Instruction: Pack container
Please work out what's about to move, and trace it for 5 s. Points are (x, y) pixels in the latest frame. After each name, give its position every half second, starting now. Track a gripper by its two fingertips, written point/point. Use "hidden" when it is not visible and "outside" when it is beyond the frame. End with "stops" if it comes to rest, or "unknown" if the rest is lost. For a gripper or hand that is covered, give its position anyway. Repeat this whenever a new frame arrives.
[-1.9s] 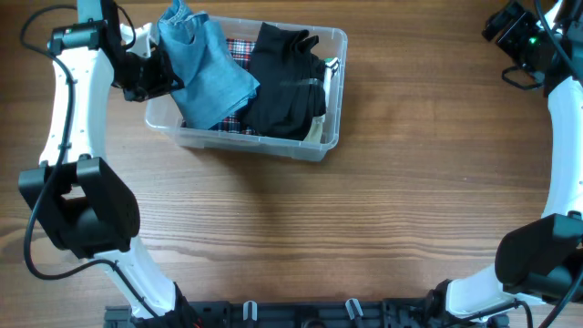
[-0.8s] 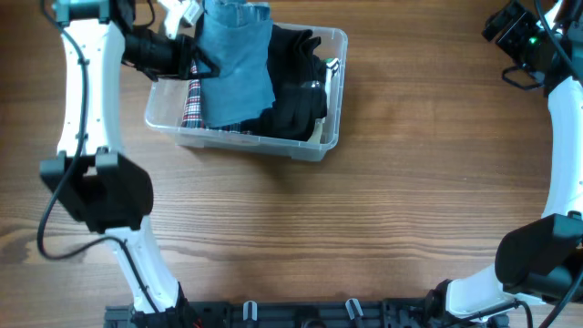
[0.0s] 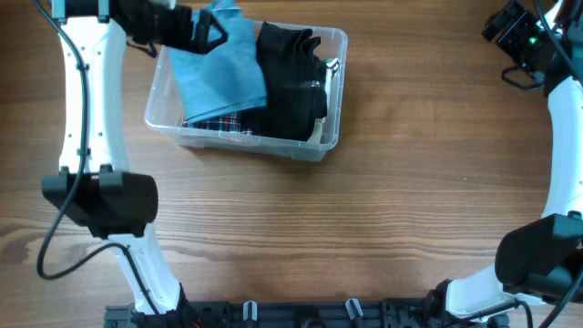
robot's left gripper: (189, 30)/(227, 41) (184, 16)/(221, 24) (225, 45)/(225, 45) (229, 54)/(229, 54) (228, 53)/(228, 53) (194, 32)/(195, 32) (192, 53)/(192, 53) (194, 47)/(194, 47) (185, 76)/(187, 76) (186, 113)/(186, 113) (199, 128)/(200, 128)

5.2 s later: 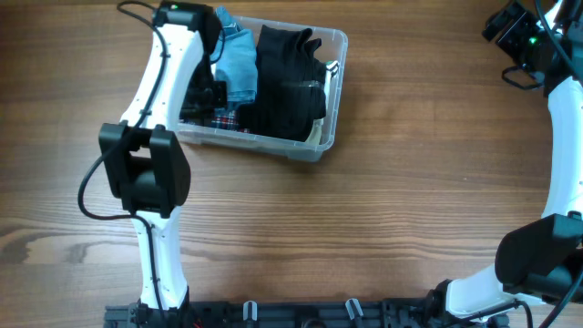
robot's left gripper: (209, 129)/(209, 129) (268, 143)/(269, 143) (315, 122)/(316, 122) (311, 103)/(326, 109) (213, 87)/(268, 103) (63, 51)/(143, 46) (130, 106)/(188, 109) (142, 149)/(196, 153) (147, 164)/(199, 167) (157, 173)/(204, 174) (157, 173)/(204, 174)

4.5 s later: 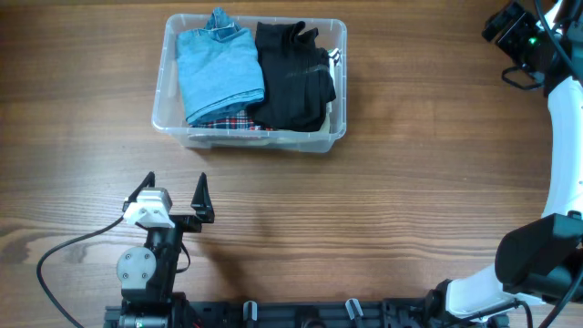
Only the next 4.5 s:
robot's right gripper: (490, 20)/(529, 50) (490, 20)/(529, 50) (488, 15)/(528, 44) (440, 40)/(502, 48) (411, 153)/(467, 143) (400, 171)/(450, 163) stops

